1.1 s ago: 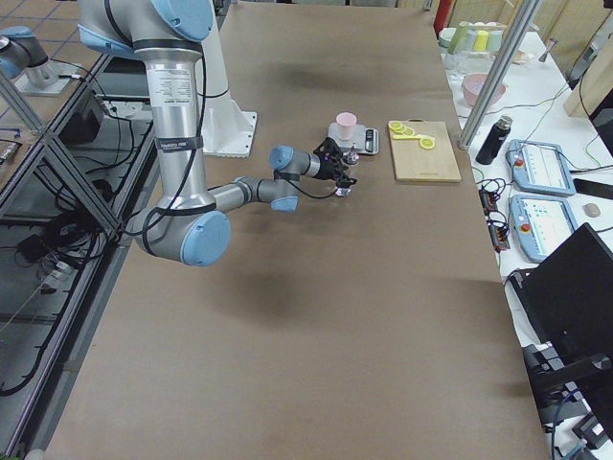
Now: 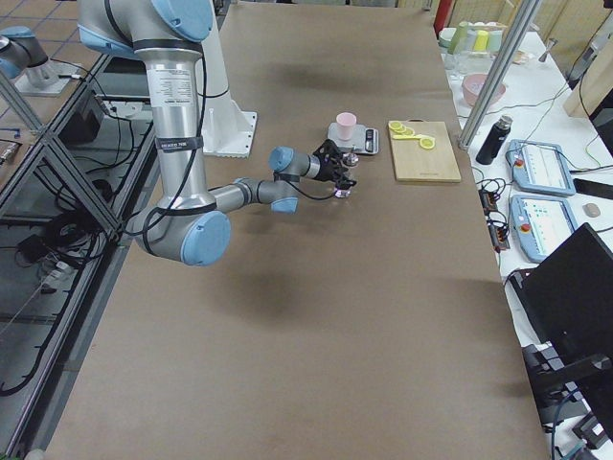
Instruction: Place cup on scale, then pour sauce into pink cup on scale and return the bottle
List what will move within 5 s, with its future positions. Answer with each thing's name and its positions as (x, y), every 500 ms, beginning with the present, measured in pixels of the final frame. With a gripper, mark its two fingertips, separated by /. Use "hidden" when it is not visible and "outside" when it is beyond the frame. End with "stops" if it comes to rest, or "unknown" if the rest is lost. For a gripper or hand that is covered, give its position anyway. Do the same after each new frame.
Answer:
robot's right gripper: (348, 173)/(356, 184) (347, 172)/(356, 185) (344, 169)/(355, 185) (344, 172)/(354, 188) (341, 171)/(351, 188) (336, 174)/(347, 190) (329, 180)/(339, 196) (320, 184)/(330, 201) (313, 191)/(324, 208) (311, 199)/(323, 217) (326, 219)/(337, 239)

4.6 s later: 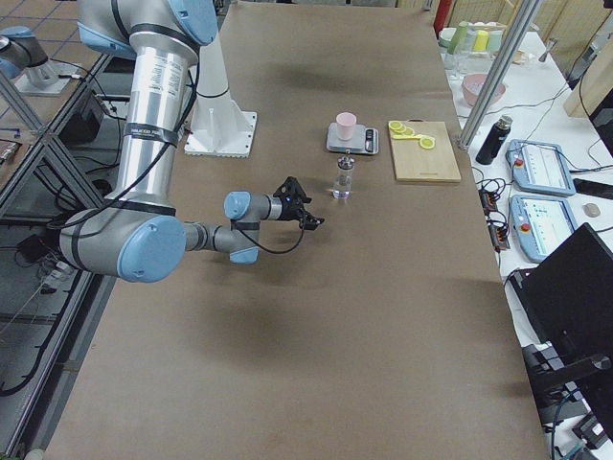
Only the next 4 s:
robot's left gripper: (350, 3)/(345, 10) (350, 3)/(345, 10) (351, 3)/(346, 10) outside/(348, 2) outside outside stops
robot's right gripper: (312, 203)/(324, 221) (332, 227)/(342, 247) (365, 240)/(375, 264) (380, 257)/(390, 283) (390, 271)/(395, 301) (400, 291)/(407, 325) (392, 286)/(398, 322) (381, 287)/(384, 323) (375, 288)/(378, 324)

